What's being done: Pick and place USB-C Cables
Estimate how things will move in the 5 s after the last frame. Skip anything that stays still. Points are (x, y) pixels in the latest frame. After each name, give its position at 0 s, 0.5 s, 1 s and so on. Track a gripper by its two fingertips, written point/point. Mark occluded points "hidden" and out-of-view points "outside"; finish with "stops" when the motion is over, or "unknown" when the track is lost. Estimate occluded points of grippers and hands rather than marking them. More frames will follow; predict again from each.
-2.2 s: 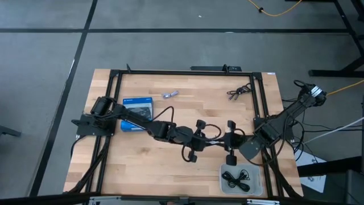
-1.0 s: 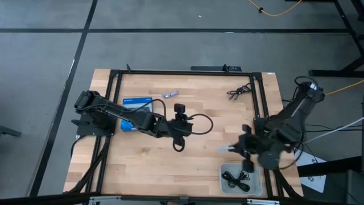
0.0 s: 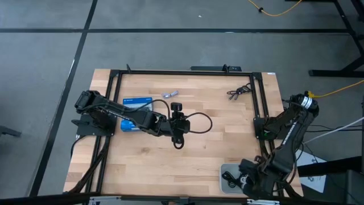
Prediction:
white coiled USB cable: (243, 180) (236, 176) stops
robot's left gripper: (189, 117)/(189, 121) (188, 115)/(188, 119) (178, 105)/(178, 109) (174, 96)/(175, 100) (176, 97)/(177, 101) (175, 96)/(176, 100) (174, 94)/(174, 97) (180, 95)/(181, 99) (180, 90)/(181, 94) (171, 89)/(173, 92) (169, 98)/(171, 101)
robot's right gripper: (248, 183)/(249, 179) (250, 184)/(252, 180) (236, 150)/(239, 146) (234, 108)/(238, 105) (233, 105)/(236, 102) (211, 106)/(213, 103) (218, 105)/(221, 102) (228, 109)/(230, 106) (228, 106)/(231, 103) stops

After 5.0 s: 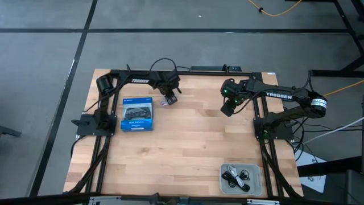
lavender coiled USB cable: (168, 101) (169, 108) hidden hidden (180, 116) (201, 123) (204, 119) (204, 119) (204, 119) (204, 118) (206, 123)
robot's left gripper: (169, 98)/(171, 101) (164, 98)/(165, 101) (165, 103)/(165, 107) (167, 106)/(167, 109) (180, 114)/(180, 114) (195, 123)/(195, 123) (199, 119)/(199, 119) (195, 119)/(195, 119) (198, 120)/(198, 120) (199, 118)/(199, 119) (191, 109)/(190, 111)
robot's right gripper: (228, 106)/(230, 103) (228, 105)/(230, 103) (227, 105)/(230, 103) (227, 105)/(230, 102) (228, 107)/(230, 104) (220, 116)/(221, 113) (207, 129)/(207, 125) (206, 125)/(207, 121) (208, 121)/(209, 117) (210, 118)/(210, 118) (213, 118)/(213, 117)

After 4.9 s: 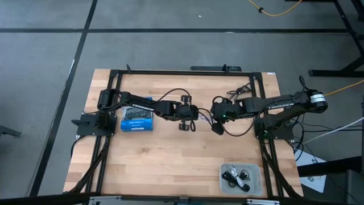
lavender coiled USB cable: (204, 118) (216, 141) (227, 164) (235, 175) (239, 176) (242, 177) stops
robot's left gripper: (193, 111)/(193, 112) (181, 100)/(181, 101) (180, 92)/(180, 94) stops
robot's right gripper: (212, 118)/(212, 118) (232, 117)/(232, 117) (244, 154)/(244, 154) (253, 177)/(253, 176) (254, 183)/(254, 182) (249, 177)/(250, 176) (251, 174)/(252, 173) (252, 176)/(252, 175) (251, 176)/(251, 174) (249, 175)/(250, 174) (246, 173)/(246, 172)

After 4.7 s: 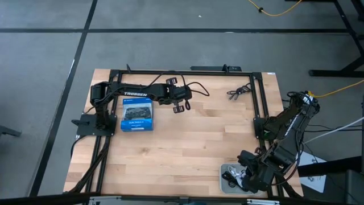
robot's left gripper: (180, 93)/(180, 94) (180, 93)/(180, 94) (180, 93)/(180, 94) (180, 93)/(180, 94) (180, 93)/(181, 94) (181, 93)/(181, 95) (181, 93)/(181, 95) (181, 95)/(182, 96) (181, 100)/(181, 102) stops
robot's right gripper: (247, 174)/(248, 173) (246, 173)/(247, 172) (248, 172)/(249, 170) (243, 170)/(245, 167) (230, 137)/(232, 135) (232, 112)/(234, 111) (243, 94)/(245, 93) (239, 92)/(242, 90) (238, 95)/(240, 93) (241, 92)/(242, 90) (237, 94)/(239, 93)

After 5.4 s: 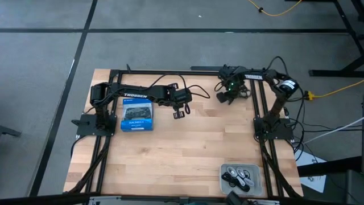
black multi-connector USB cable: (238, 95) (220, 112) (220, 113) (220, 113) (221, 112) (226, 118) (226, 122) (226, 122) (227, 122) (233, 126) (242, 136)
robot's left gripper: (181, 101)/(182, 102) (181, 101)/(182, 102) (181, 101)/(182, 102) (175, 102)/(175, 103) stops
robot's right gripper: (229, 101)/(231, 100) (213, 115)/(213, 115) (217, 105)/(219, 103) (215, 112)/(216, 110) (215, 117)/(216, 115) (219, 118)/(219, 118) (226, 116)/(227, 116) (221, 125)/(222, 120) (222, 123)/(223, 117) (225, 125)/(226, 124) (240, 125)/(240, 125)

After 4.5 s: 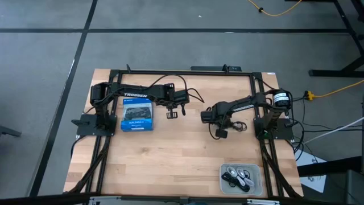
black multi-connector USB cable: (233, 126) (242, 136) (245, 153) (245, 171) (245, 176) (245, 181) stops
robot's left gripper: (174, 101)/(174, 102) (174, 101)/(174, 102) (174, 101)/(175, 102) (175, 101)/(175, 102) (176, 100)/(176, 102) (176, 100)/(176, 102) (176, 100)/(176, 102) (173, 101)/(173, 103) (167, 99)/(167, 101) (153, 97)/(154, 99) (148, 102)/(149, 103)
robot's right gripper: (225, 125)/(226, 124) (240, 125)/(240, 125) (232, 148)/(232, 147) (238, 165)/(238, 165) (241, 176)/(241, 176) (240, 179)/(240, 176) (245, 183)/(246, 179) (243, 191)/(244, 187) (245, 165)/(240, 160) (253, 153)/(248, 149) (255, 151)/(250, 147)

